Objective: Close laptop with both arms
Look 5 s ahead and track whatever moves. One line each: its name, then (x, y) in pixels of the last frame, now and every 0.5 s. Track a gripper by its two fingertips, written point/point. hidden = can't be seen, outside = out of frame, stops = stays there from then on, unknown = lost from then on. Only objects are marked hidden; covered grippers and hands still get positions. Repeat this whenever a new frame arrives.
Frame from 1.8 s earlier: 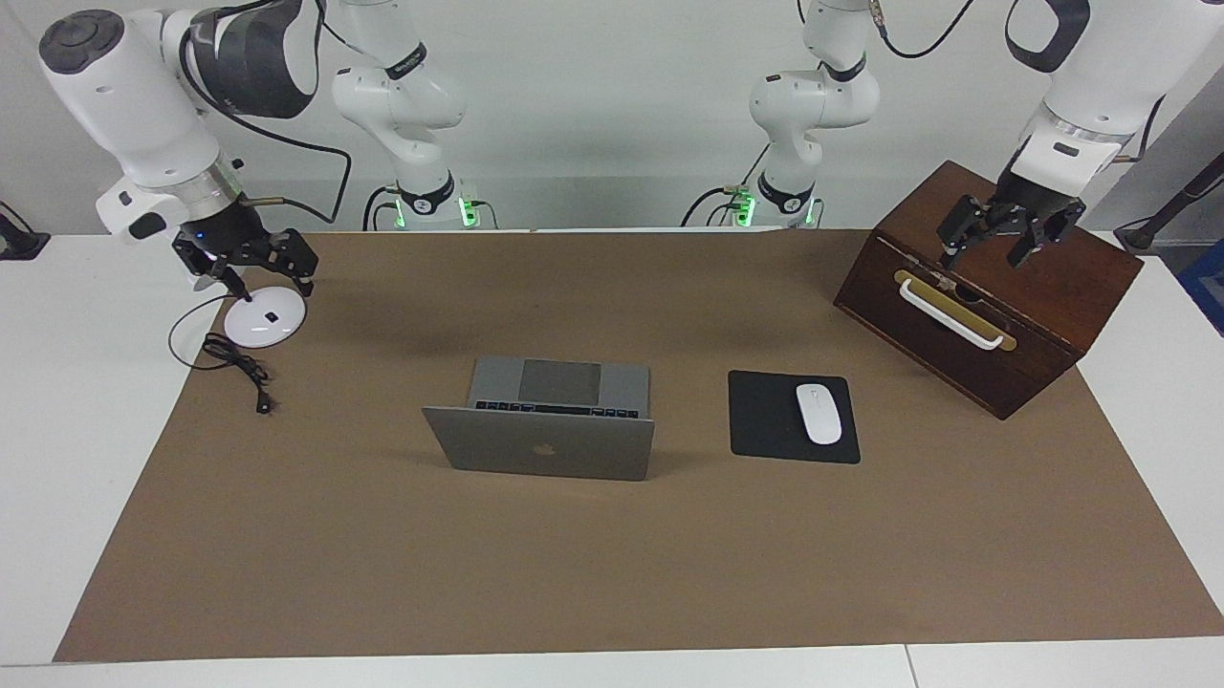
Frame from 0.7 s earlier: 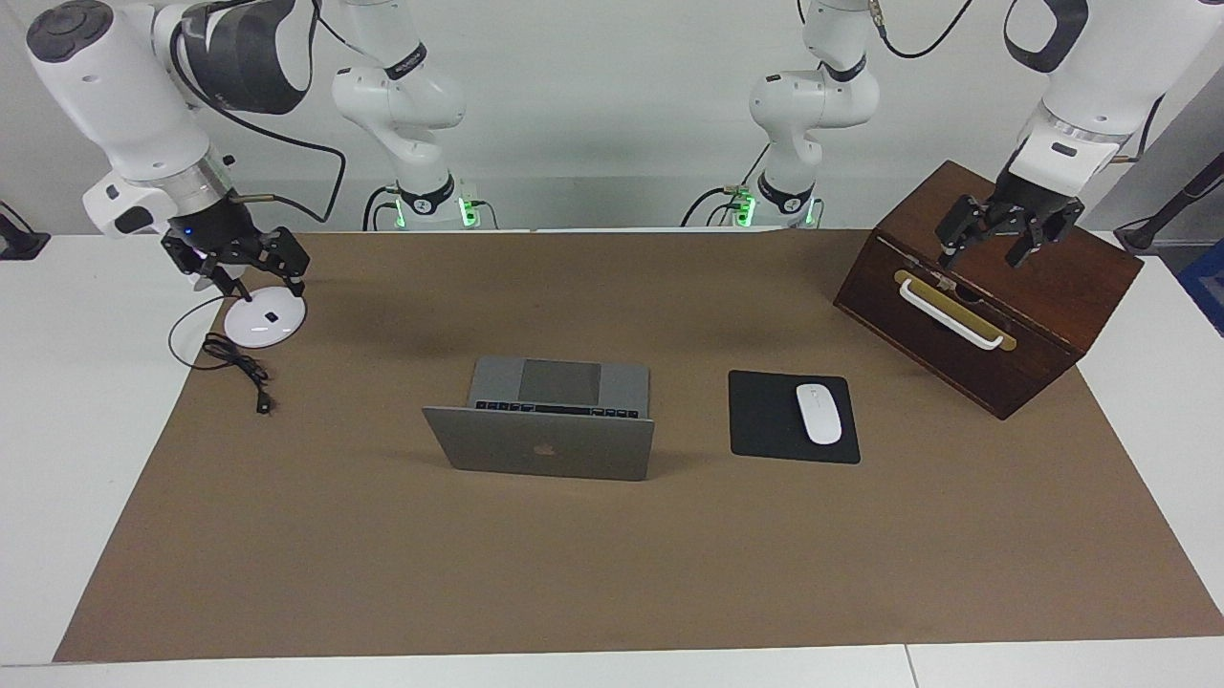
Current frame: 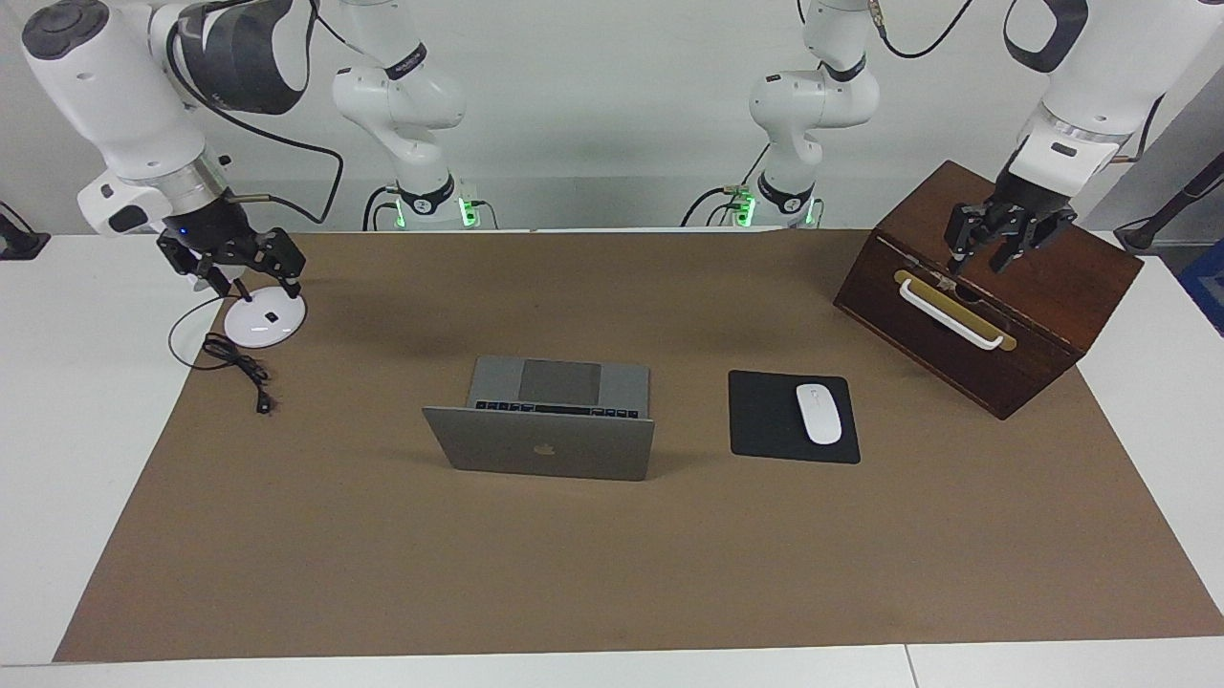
robot's left gripper: (956, 268)/(997, 266) (966, 270)/(967, 270) (932, 287)/(932, 287) (836, 298)/(837, 298) (756, 304)/(757, 304) (681, 322)/(681, 322) (662, 342)/(663, 342) (659, 363)/(659, 363) (637, 375)/(637, 376) (627, 384)/(627, 384) (625, 383)/(626, 383)
robot's right gripper: (228, 292)/(293, 294) (212, 321)/(256, 323) (198, 406)/(199, 406) (257, 466)/(258, 466) (420, 460)/(421, 460) (497, 439)/(497, 439) (529, 437)/(529, 437) (530, 454)/(530, 454) stops

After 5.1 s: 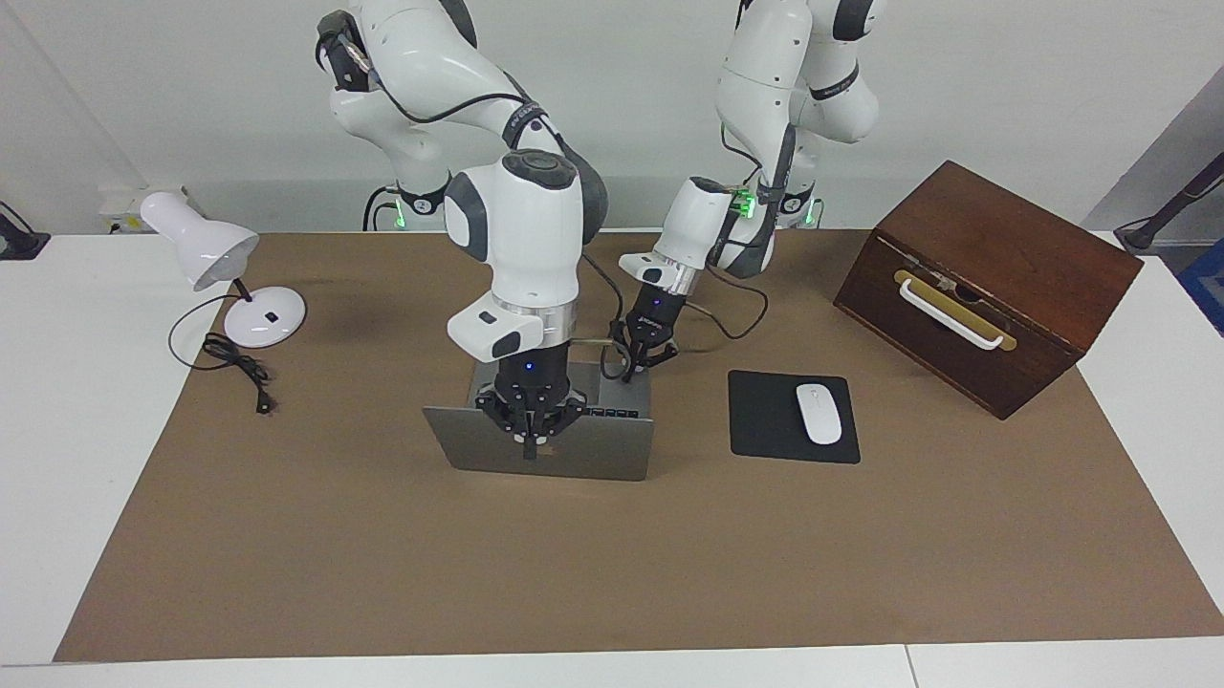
robot's right gripper: (528, 457)/(528, 457) (530, 452)/(530, 452) (526, 438)/(527, 438) (519, 410)/(519, 410) (504, 402)/(504, 402) (498, 413)/(498, 413) (493, 418)/(493, 418) (494, 424)/(495, 424) stops

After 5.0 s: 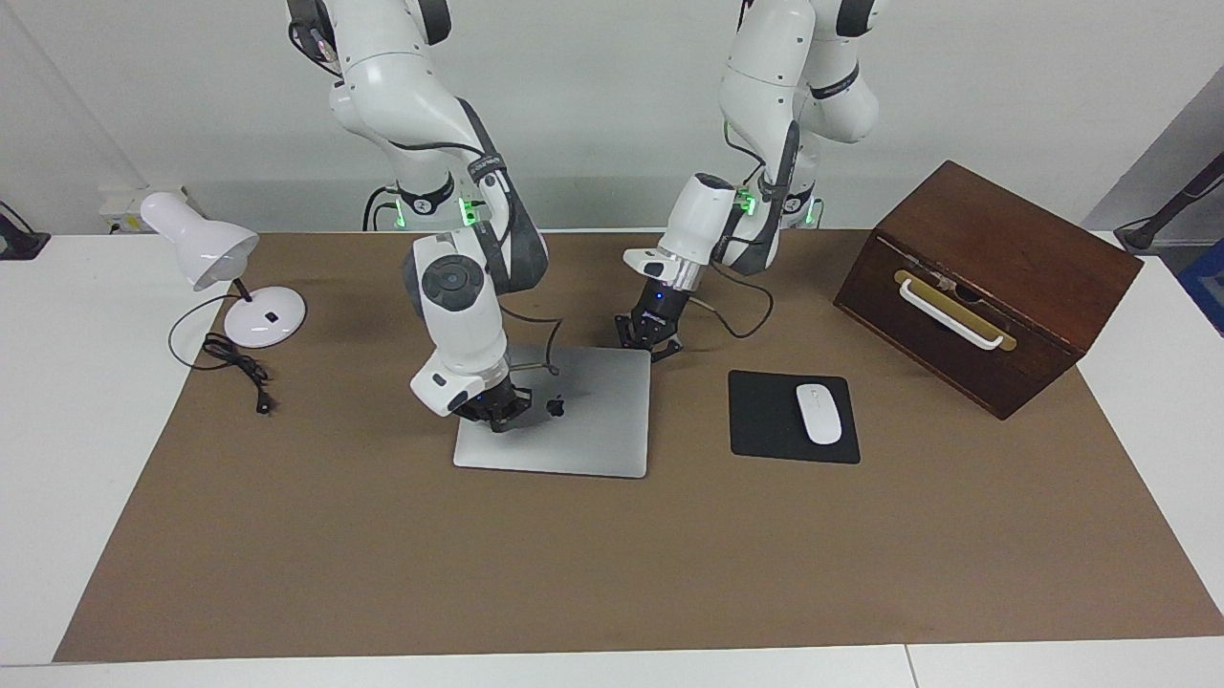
robot's left gripper: (630, 378)/(630, 378) (630, 378)/(630, 378) (630, 378)/(631, 378) (637, 369)/(637, 369) (648, 353)/(649, 353) (672, 327)/(673, 327) (717, 313)/(717, 314) (782, 294)/(785, 295) (847, 270)/(897, 279) (925, 249)/(987, 254) (977, 243)/(1045, 243)
robot's right gripper: (496, 429)/(497, 428) (492, 416)/(492, 416) (415, 366)/(416, 366) (225, 281)/(243, 280) (160, 224)/(233, 226) (216, 266)/(285, 268) (246, 269)/(315, 270) (250, 275)/(318, 276) (253, 277)/(321, 278) (258, 278)/(326, 278) (266, 272)/(333, 271)

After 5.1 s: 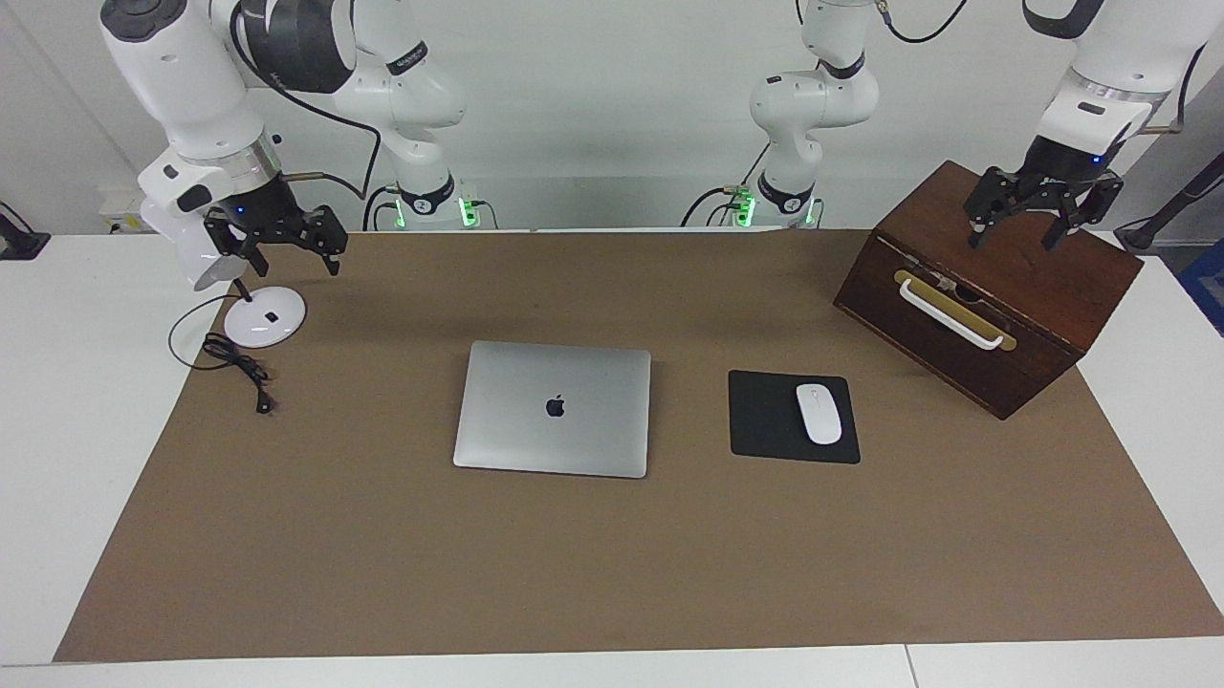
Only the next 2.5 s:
robot's left gripper: (980, 243)/(1047, 244) (977, 264)/(1044, 265) (966, 266)/(1032, 267) stops

